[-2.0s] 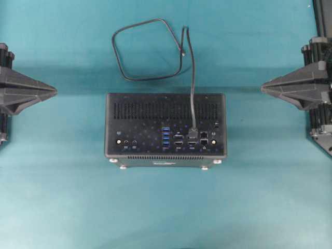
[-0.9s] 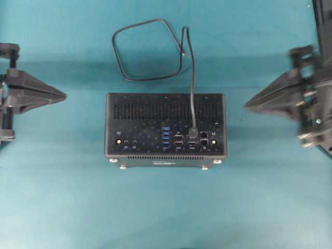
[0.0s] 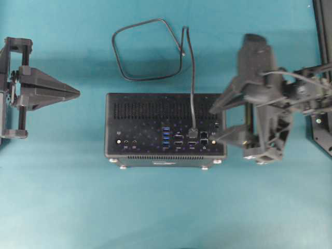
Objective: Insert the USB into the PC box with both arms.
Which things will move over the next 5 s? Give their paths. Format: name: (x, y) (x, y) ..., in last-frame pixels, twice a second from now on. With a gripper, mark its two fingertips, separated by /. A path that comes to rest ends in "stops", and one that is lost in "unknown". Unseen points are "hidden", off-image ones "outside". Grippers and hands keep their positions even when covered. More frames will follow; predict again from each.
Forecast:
black USB cable plug: (193, 133) (193, 133) (193, 133) (193, 133) (193, 133) (193, 132) (192, 130) (189, 125) (175, 120) (166, 123) (165, 124)
robot's right gripper: (218, 152)/(219, 118) (205, 156)/(207, 122) (197, 153)/(200, 120) (197, 152)/(201, 120) (196, 150)/(199, 123) (197, 151)/(198, 130) (198, 144)/(198, 139) (195, 135)/(195, 130) (178, 130)/(178, 125) (171, 134)/(171, 129) (171, 134)/(171, 130)

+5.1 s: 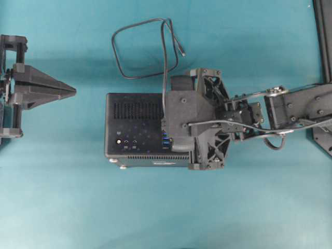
robot's right gripper: (171, 134)/(171, 129) (173, 134)/(173, 129) (173, 131)/(173, 126) (173, 131)/(173, 126) (174, 133)/(174, 129) (175, 135)/(175, 131) (176, 139)/(176, 135) (176, 138)/(176, 133) (176, 137)/(177, 132) (176, 139)/(176, 133) (179, 146)/(179, 120)

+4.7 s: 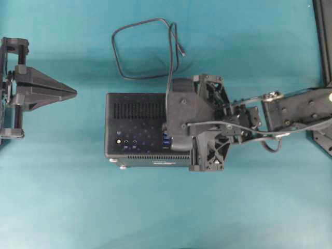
robot's left gripper: (87, 99)/(87, 102) (87, 100)/(87, 102) (86, 98)/(86, 101) (86, 98)/(86, 100) (85, 98)/(85, 100) (85, 97)/(84, 99) (85, 98)/(85, 100) (85, 98)/(85, 100) (85, 98)/(85, 100) (84, 107)/(83, 110) (82, 118)/(81, 120)
robot's right gripper: (178, 142)/(178, 128) (177, 144)/(178, 118) (171, 141)/(172, 115) (172, 133)/(173, 129) (175, 130)/(175, 127) (174, 135)/(174, 132) (173, 129)/(174, 126) (174, 136)/(174, 133) (174, 136)/(174, 133) (174, 137)/(174, 134) (174, 139)/(174, 132)

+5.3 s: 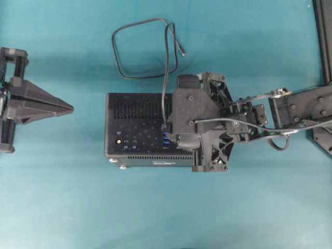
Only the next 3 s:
robot's left gripper: (82, 118)/(82, 120) (80, 117)/(80, 120) (80, 116)/(79, 119) (80, 117)/(80, 119) (83, 119)/(83, 121) (87, 121)/(86, 123) (96, 115)/(96, 117)
robot's right gripper: (177, 146)/(177, 127) (184, 145)/(185, 115) (212, 140)/(212, 109) (228, 140)/(226, 108) (237, 139)/(234, 108) (243, 137)/(241, 106) (244, 136)/(241, 106)

